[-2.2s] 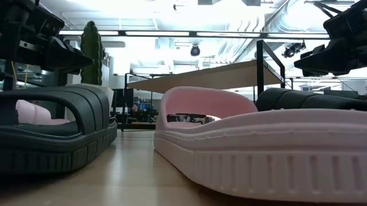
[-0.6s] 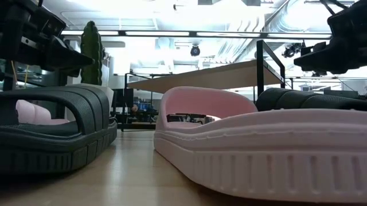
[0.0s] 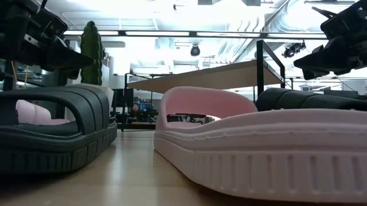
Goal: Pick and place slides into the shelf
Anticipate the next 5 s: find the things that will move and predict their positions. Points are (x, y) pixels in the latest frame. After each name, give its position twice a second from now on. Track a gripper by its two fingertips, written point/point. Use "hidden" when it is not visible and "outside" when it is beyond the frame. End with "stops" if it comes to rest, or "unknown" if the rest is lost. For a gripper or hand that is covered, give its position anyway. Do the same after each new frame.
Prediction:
robot's left gripper: (95, 57)/(95, 57) (98, 35)/(98, 35) outside outside outside outside outside outside outside outside outside
robot's right gripper: (293, 65)/(293, 65) (291, 32)/(291, 32) outside outside outside outside outside outside outside outside outside

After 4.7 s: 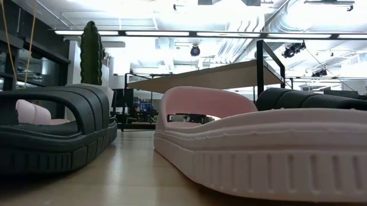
robot's right gripper: outside outside outside outside outside outside (248, 28)/(237, 28) (245, 62)/(228, 54) (230, 70)/(213, 61) (210, 108)/(201, 88) (211, 123)/(202, 100)

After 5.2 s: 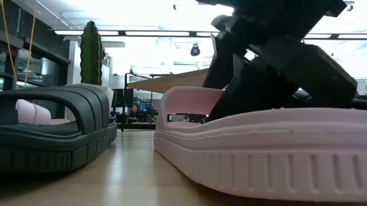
pink slide sandal: (259, 144) (258, 140) (258, 119) (252, 95) (223, 58) (201, 39) (202, 49) (196, 39) (189, 23) (193, 28) (194, 27)
wooden shelf with black metal frame: (209, 84) (209, 84) (209, 84) (209, 84) (209, 84) (209, 84) (210, 84) (210, 79) (207, 74) stops
robot's right gripper: (209, 125)/(202, 103) (207, 119)/(204, 109) (205, 114)/(205, 113) (202, 99)/(202, 99) (195, 70)/(195, 70) (195, 51)/(195, 51) (207, 58)/(207, 58) (204, 52)/(204, 52) (196, 27)/(196, 27) (202, 37)/(202, 37) (200, 31)/(200, 31)

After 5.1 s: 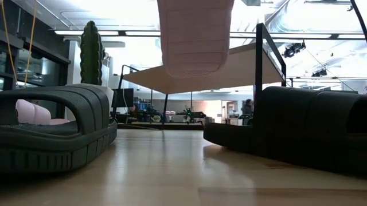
pink slide sandal: (194, 26) (227, 29) (227, 29) (226, 29) (222, 30) (214, 31) (209, 33) (212, 29) (206, 19) (192, 9) (188, 13)
wooden shelf with black metal frame: (207, 77) (207, 77) (207, 77) (207, 77) (207, 77) (206, 79) (205, 83) stops
robot's right gripper: (201, 30)/(201, 30) (230, 32)/(230, 32) (233, 33)/(233, 33) (231, 36)/(231, 36) (229, 36)/(229, 36) (222, 43)/(222, 43) (218, 48)/(218, 48) (224, 44)/(224, 44) (210, 14)/(210, 14) (200, 13)/(200, 13) (198, 23)/(198, 23)

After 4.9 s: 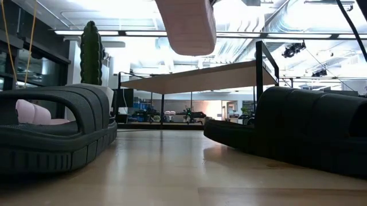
pink slide sandal: (187, 13) (193, 13) (225, 5) (252, 28) (253, 37) (247, 43) (244, 45) (243, 45) stops
robot's right gripper: (198, 22)/(198, 22) (202, 19)/(202, 19) (233, 6)/(233, 6) (263, 38)/(263, 38) (262, 38)/(262, 38) (253, 43)/(253, 43) (247, 47)/(247, 47) (247, 53)/(247, 53) (252, 53)/(252, 53) (252, 59)/(252, 59) (254, 58)/(254, 58)

